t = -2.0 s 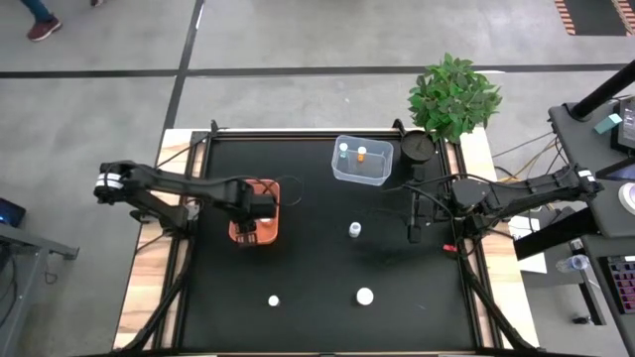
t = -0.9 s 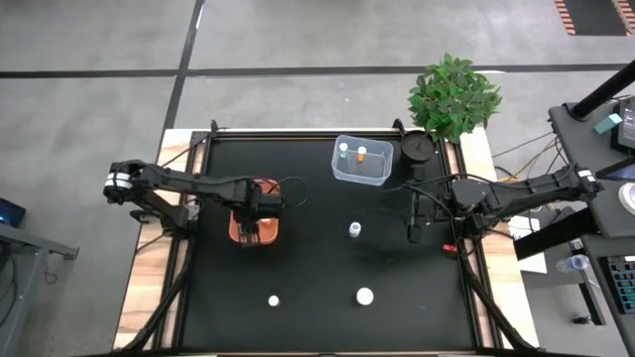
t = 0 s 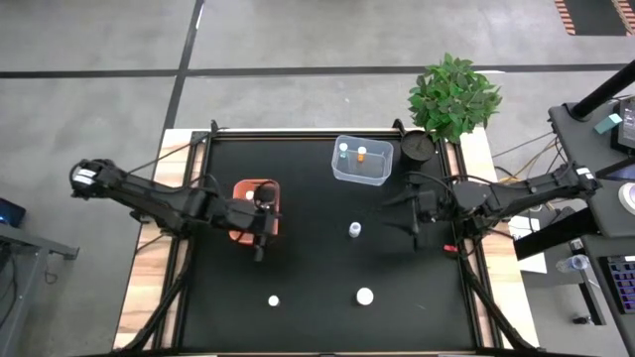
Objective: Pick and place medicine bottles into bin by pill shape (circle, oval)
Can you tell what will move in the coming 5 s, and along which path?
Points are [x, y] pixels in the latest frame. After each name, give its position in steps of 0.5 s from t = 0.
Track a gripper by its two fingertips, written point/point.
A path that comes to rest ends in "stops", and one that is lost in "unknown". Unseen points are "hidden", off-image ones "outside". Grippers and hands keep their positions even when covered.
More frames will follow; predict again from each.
pink bottle with white cap: [274, 300] [274, 300] [274, 300] [274, 300] [274, 300] [274, 300] [275, 301] [287, 300] [312, 290] [330, 261] [347, 240]
left gripper: [279, 237]/[282, 213] [279, 225]/[280, 207] [275, 221]/[276, 204] [269, 216]/[270, 201] [265, 214]/[266, 199] [268, 219]/[268, 204] [269, 221]/[270, 205] [268, 221]/[269, 205] [270, 221]/[272, 205] [280, 213]/[279, 195] [294, 196]/[289, 180]
right gripper: [381, 223]/[380, 205] [369, 250]/[366, 233] [320, 272]/[316, 250] [284, 292]/[282, 268] [270, 305]/[269, 285] [273, 305]/[270, 292] [275, 305]/[271, 296] [288, 303]/[284, 295] [312, 293]/[309, 285] [332, 265]/[330, 257] [350, 244]/[349, 235]

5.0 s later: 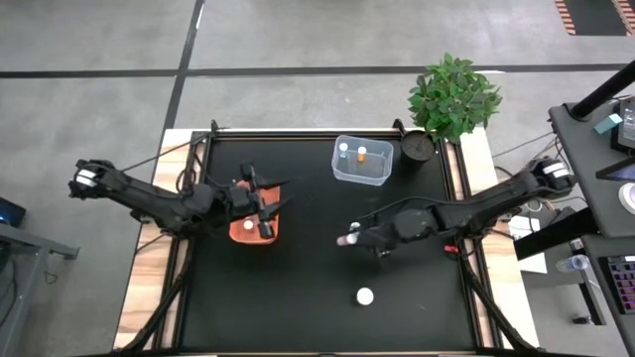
pink bottle with white cap: [347, 240] [351, 217] [357, 183] hidden hidden hidden hidden hidden [347, 167] stops
left gripper: [294, 196]/[289, 180] [296, 193]/[291, 176] [297, 164]/[283, 148] [288, 162]/[277, 147] [281, 161]/[272, 147] [282, 161]/[272, 147] [282, 161]/[272, 147] [282, 161]/[272, 147] [283, 163]/[273, 148] [293, 176]/[282, 158] [317, 195]/[310, 175]
right gripper: [350, 244]/[349, 235] [355, 222]/[355, 212] [359, 187]/[361, 178] [353, 176]/[355, 167] [348, 167]/[350, 159] [348, 170]/[351, 161] [348, 171]/[351, 160] [347, 174]/[352, 158] [350, 180]/[355, 162] [361, 199]/[366, 180] [373, 204]/[376, 187]

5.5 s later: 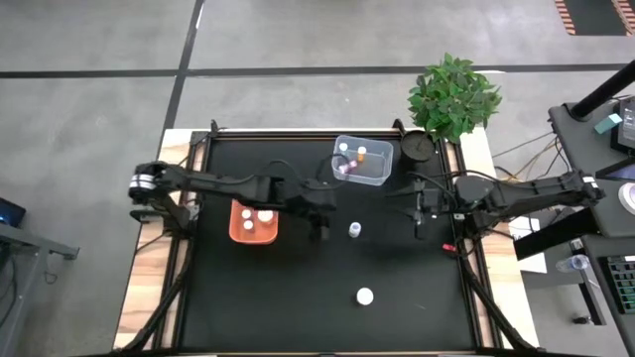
white bottle with translucent cap: [354, 230] [354, 230] [354, 230] [351, 232] [343, 236] [328, 238] [315, 243] hidden hidden hidden hidden
left gripper: [340, 215]/[338, 192] [350, 228]/[349, 207] [356, 237]/[357, 220] [350, 236]/[353, 226] [342, 239]/[346, 230] [326, 242]/[332, 232] [313, 245]/[320, 236] [310, 247]/[318, 238] [310, 248]/[318, 239] [323, 242]/[328, 232] [344, 233]/[346, 221]

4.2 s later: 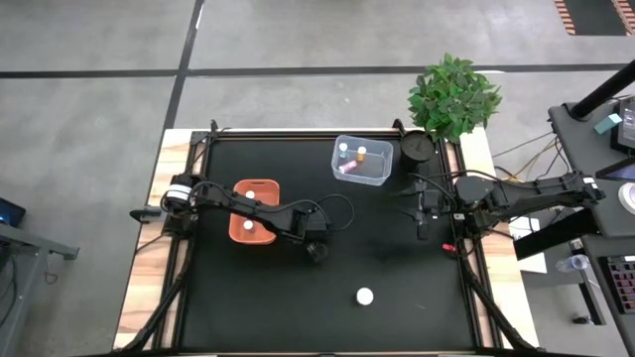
white bottle with translucent cap: hidden hidden [358, 220] [357, 221] [360, 220] [361, 218] [362, 216] [366, 209] [367, 208] hidden [365, 185]
left gripper: [310, 248]/[317, 239] [331, 238]/[335, 228] [353, 229]/[353, 216] [356, 228]/[355, 215] [359, 227]/[359, 214] [361, 228]/[361, 211] [362, 229]/[360, 207] [362, 226]/[358, 200] [366, 214]/[360, 190] [365, 195]/[354, 176] [369, 192]/[358, 176]
right gripper: [391, 207]/[391, 194] [385, 215]/[384, 199] [379, 223]/[376, 203] [376, 229]/[373, 204] [370, 229]/[367, 206] [367, 227]/[364, 208] [365, 223]/[363, 208] [364, 215]/[365, 203] [368, 210]/[370, 198] [372, 194]/[375, 184] [363, 189]/[367, 180]

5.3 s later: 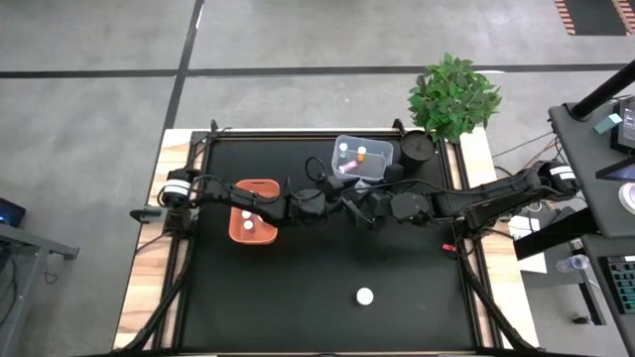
left gripper: [369, 192]/[360, 178] [369, 192]/[360, 178] [368, 190]/[361, 179] [367, 189]/[361, 179] [348, 193]/[343, 183] [317, 198]/[313, 188] [285, 204]/[283, 193] [276, 205]/[274, 194] [273, 204]/[271, 193] [277, 205]/[275, 192] [293, 210]/[291, 192]
right gripper: [360, 189]/[364, 180] [360, 189]/[364, 180] [359, 191]/[365, 179] [356, 194]/[366, 177] [355, 195]/[367, 176] [356, 194]/[368, 176] [358, 194]/[368, 176] [358, 193]/[368, 176] [358, 193]/[368, 176] [360, 203]/[367, 185] [363, 228]/[366, 210]

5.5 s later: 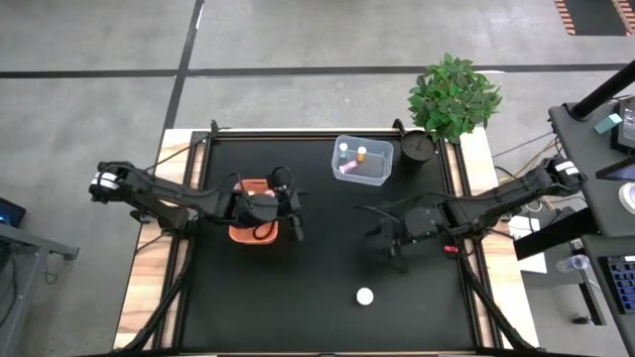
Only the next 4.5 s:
left gripper: [309, 214]/[308, 192] [310, 208]/[305, 185] [311, 202]/[302, 178] [310, 201]/[303, 175] [310, 198]/[304, 173] [308, 208]/[303, 185] [303, 228]/[302, 206] [298, 249]/[300, 227] stops
right gripper: [367, 253]/[364, 234] [364, 266]/[361, 244] [362, 279]/[358, 255] [362, 293]/[357, 268] [362, 302]/[357, 278] [363, 304]/[357, 282] [365, 304]/[358, 286] stops

